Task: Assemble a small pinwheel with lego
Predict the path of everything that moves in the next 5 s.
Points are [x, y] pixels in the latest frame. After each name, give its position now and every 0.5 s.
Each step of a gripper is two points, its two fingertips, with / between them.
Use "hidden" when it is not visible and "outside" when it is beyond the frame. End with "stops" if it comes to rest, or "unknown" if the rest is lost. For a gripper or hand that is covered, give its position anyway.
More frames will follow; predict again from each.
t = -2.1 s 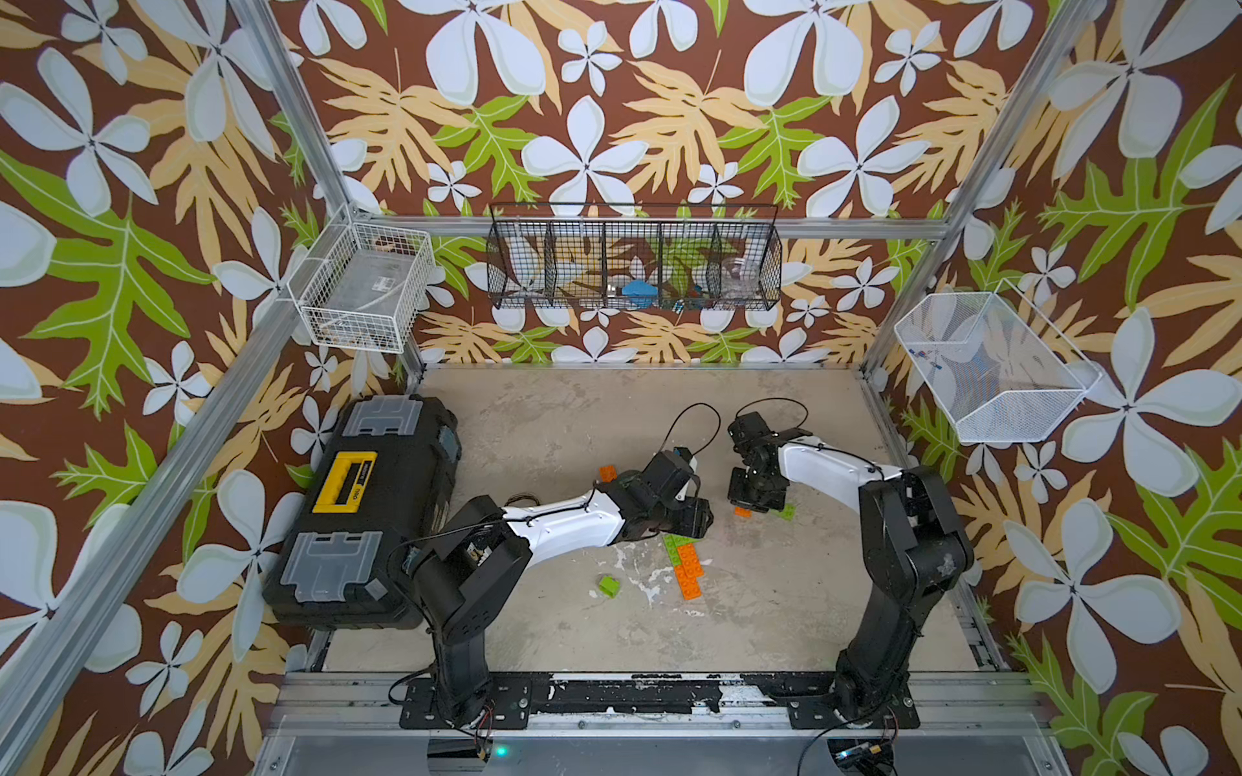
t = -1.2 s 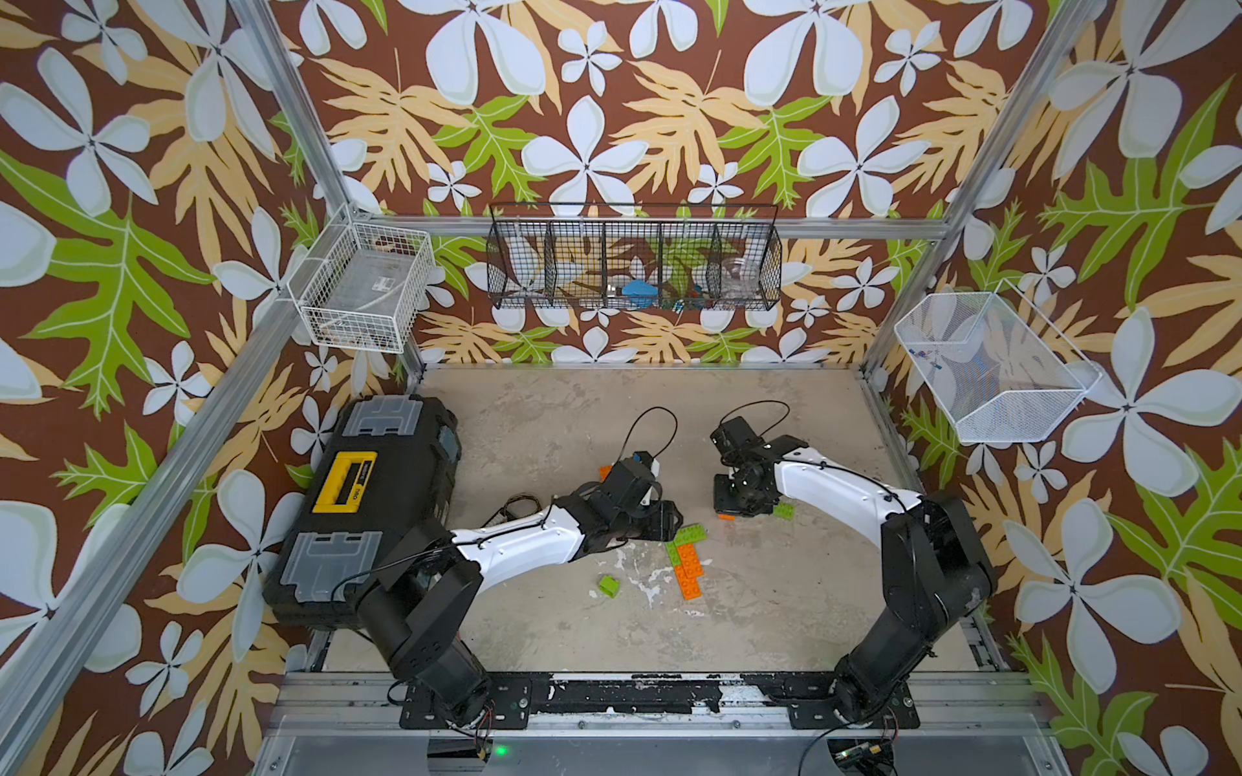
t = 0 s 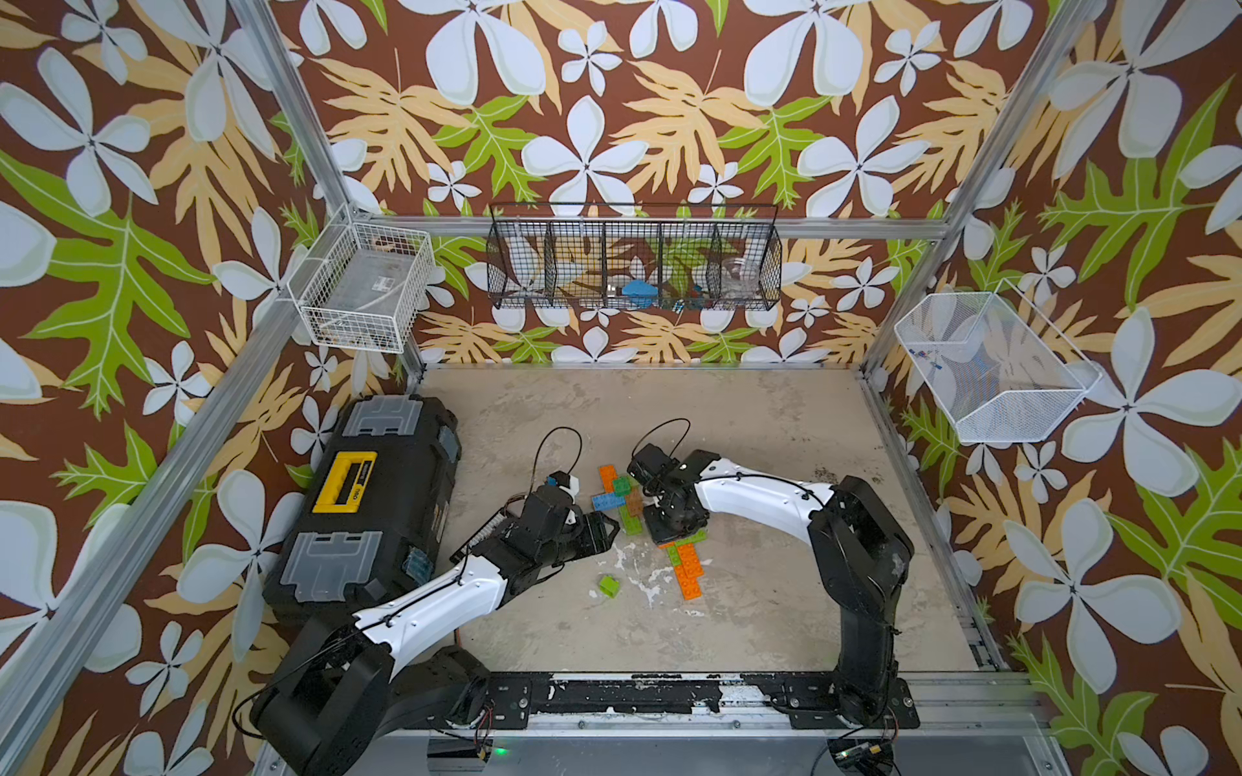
robot's left gripper: [592, 534]/[618, 526] [592, 535]/[619, 527] [593, 535]/[619, 527] [593, 536]/[619, 528] [598, 531]/[624, 523] [689, 518]/[719, 523] [741, 519]/[771, 529] [740, 517]/[769, 528] [740, 517]/[769, 528] [740, 517]/[770, 527] [703, 514]/[732, 521]
robot's right gripper: [666, 534]/[669, 533] [667, 535]/[670, 534] [669, 539]/[673, 538] [669, 538]/[673, 537] [674, 530]/[682, 528] [776, 510]/[785, 511] [791, 507]/[799, 509] [788, 510]/[795, 512] [788, 511]/[793, 512] [791, 513]/[795, 514] [774, 513]/[778, 514]

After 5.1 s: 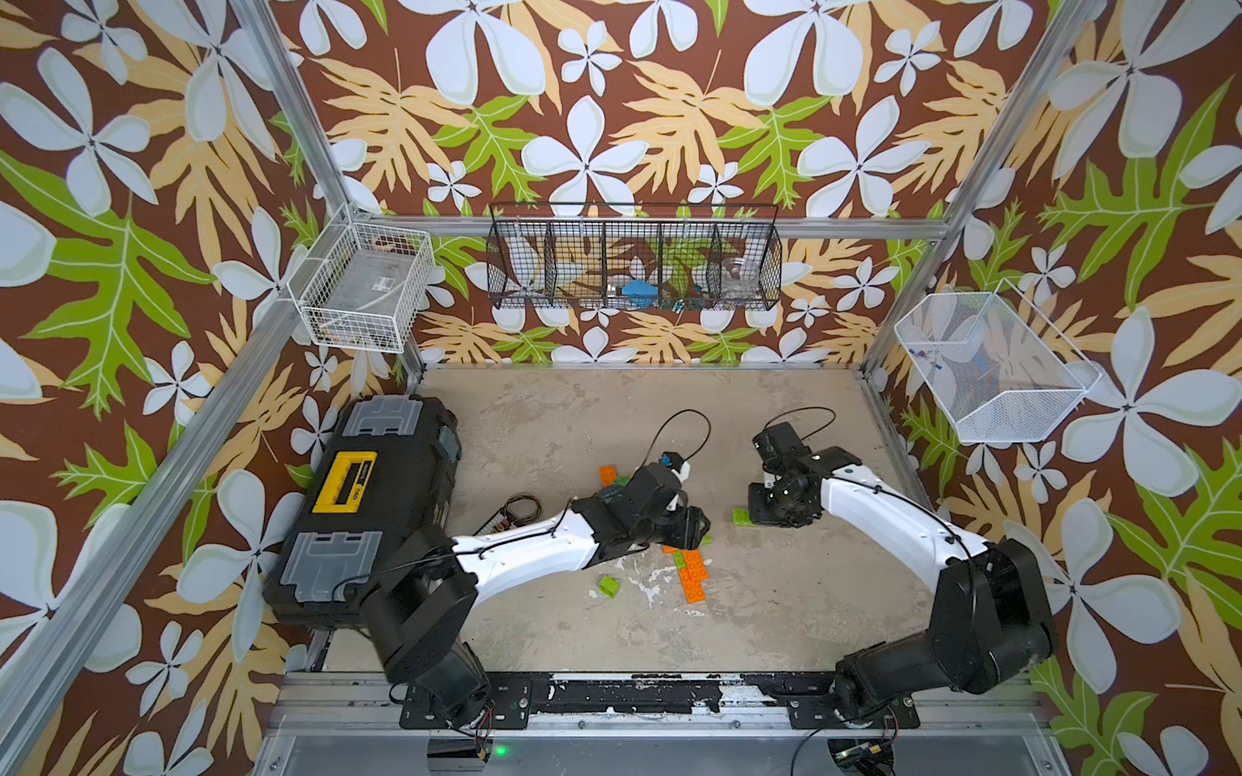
long lime lego brick: [749, 516] [682, 549] [664, 563] stops
robot's left gripper: [680, 521]/[709, 527] [596, 546]/[623, 540] [596, 551]/[622, 545] [598, 549]/[624, 543] [598, 549]/[624, 542] [597, 548]/[623, 542] [597, 549]/[623, 542] [597, 548]/[623, 542] [598, 547]/[624, 541] [579, 574]/[618, 570] [590, 575]/[627, 584]
robot's right gripper: [760, 517]/[764, 518] [687, 547]/[691, 546] [674, 560]/[678, 559] [677, 558]/[680, 557] [678, 560]/[681, 559] [678, 558]/[681, 558] [677, 559]/[681, 558] [677, 561]/[681, 560] [673, 556]/[679, 554] [670, 527]/[679, 526] [692, 495]/[703, 491]

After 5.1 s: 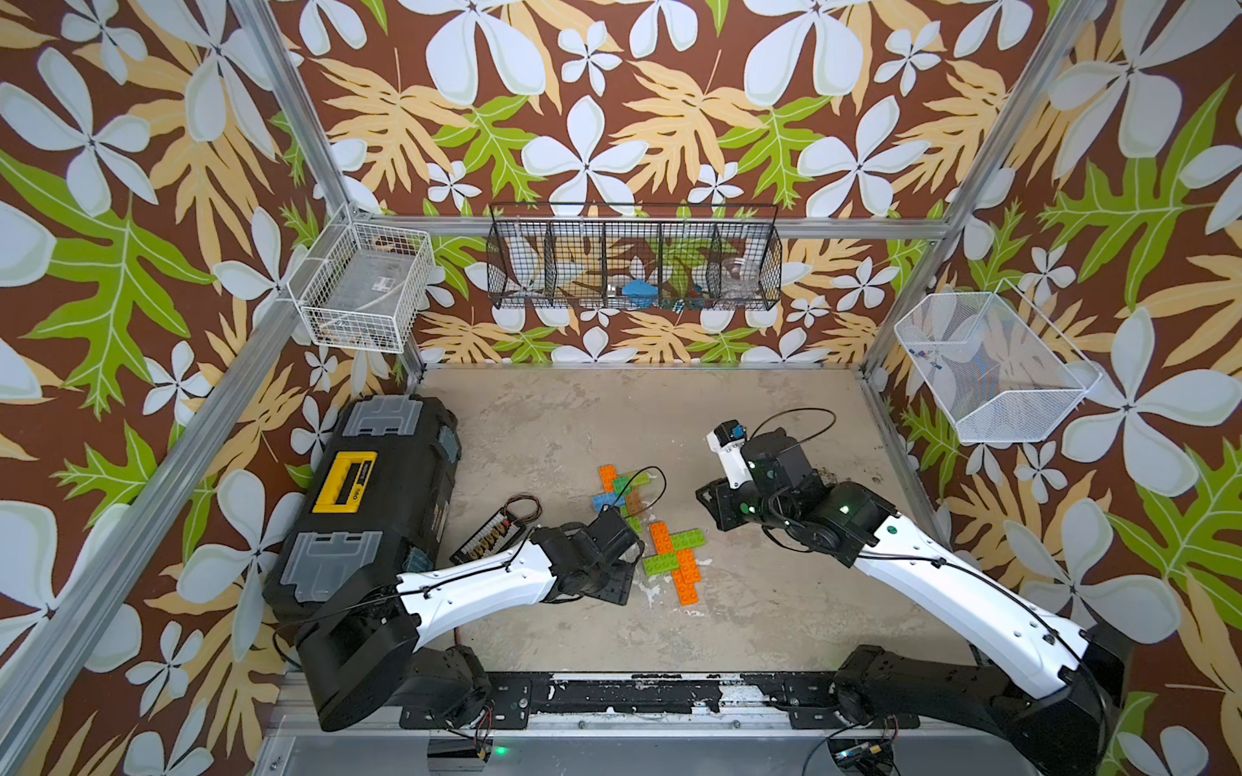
robot's left gripper: [590, 577]/[627, 587] [596, 589]/[623, 598] [598, 590]/[621, 599] [601, 592]/[619, 599] [624, 533]/[640, 539] [657, 492]/[668, 508] [672, 493]/[678, 513] [672, 496]/[678, 517] [674, 498]/[680, 518] [671, 490]/[680, 518] [623, 494]/[666, 526]
robot's right gripper: [696, 494]/[707, 491] [701, 491]/[712, 487] [702, 492]/[711, 488] [702, 492]/[711, 489] [752, 462]/[771, 462] [712, 467]/[734, 461] [677, 500]/[700, 487] [668, 511]/[685, 500] [668, 511]/[681, 503] [673, 507]/[681, 502] [714, 489]/[726, 488]

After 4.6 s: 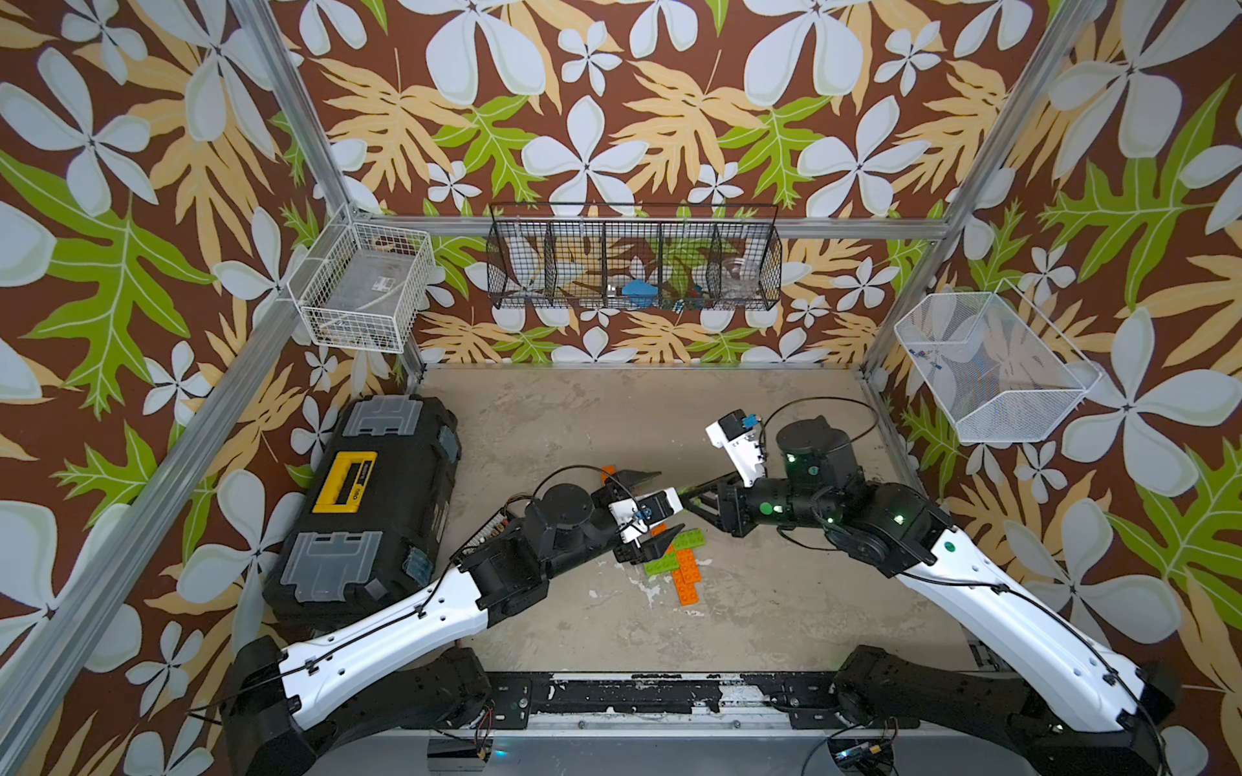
long orange lego brick: [660, 537] [660, 537] [660, 537] [660, 537] [660, 537] [660, 537] hidden hidden hidden [681, 499] [681, 499]
long lime lego brick: [660, 565] [660, 565] [660, 565] [660, 565] [660, 565] [660, 565] [666, 556] [673, 532] [676, 518] stops
orange and lime lego assembly: [685, 565] [685, 565] [685, 565] [685, 565] [685, 565] [685, 565] [691, 558] [698, 537] [699, 524] stops
robot's left gripper: [660, 475]/[682, 526] [610, 505]/[654, 525] [593, 534]/[630, 529] [598, 542]/[635, 538] [599, 545]/[635, 542] [600, 547]/[636, 545] [599, 548]/[634, 546] [599, 529]/[638, 528] [600, 527]/[640, 526] [588, 512]/[631, 510] [480, 473]/[533, 463]
robot's right gripper: [682, 497]/[691, 493] [712, 501]/[725, 499] [683, 544]/[696, 540] [672, 550]/[686, 546] [667, 548]/[680, 545] [667, 550]/[680, 546] [666, 552]/[680, 549] [690, 513]/[704, 512] [685, 508]/[698, 507] [678, 489]/[713, 488] [742, 455]/[793, 453]

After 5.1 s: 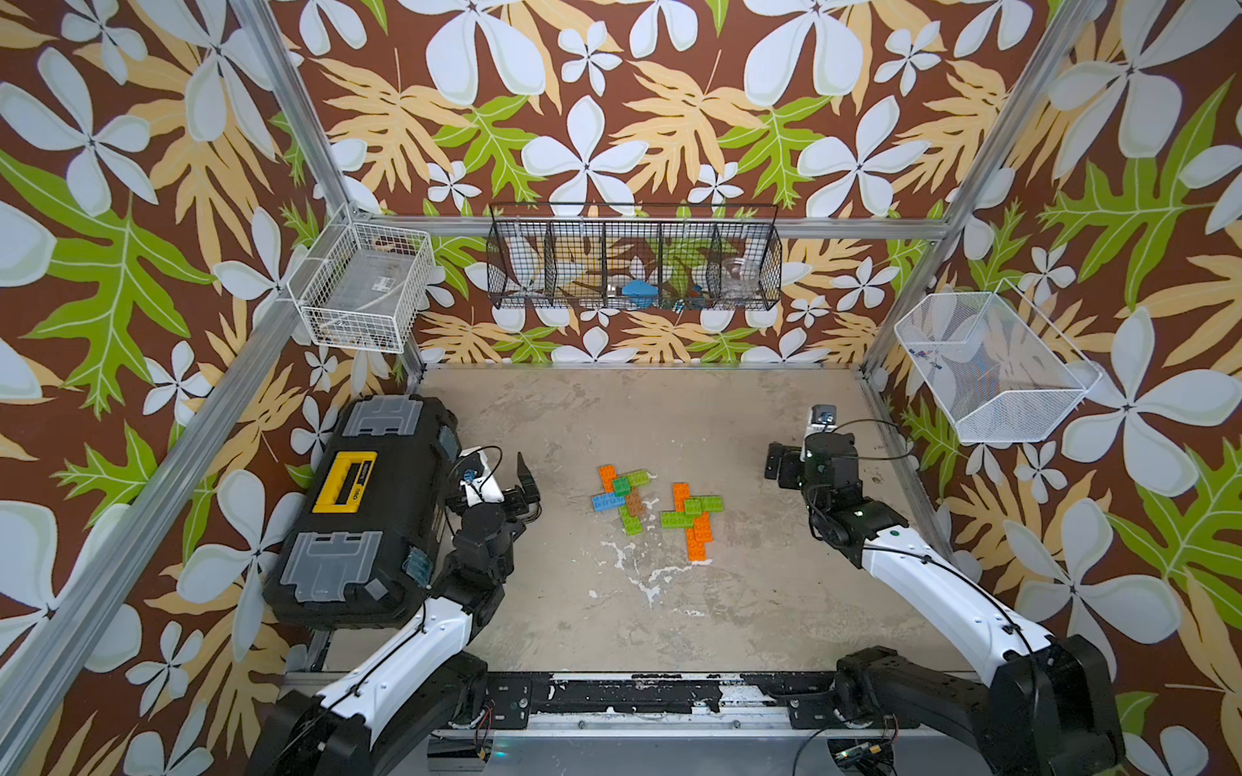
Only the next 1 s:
robot's right gripper: [775, 444]/[827, 449] [802, 465]/[855, 472] [801, 476]/[850, 483]

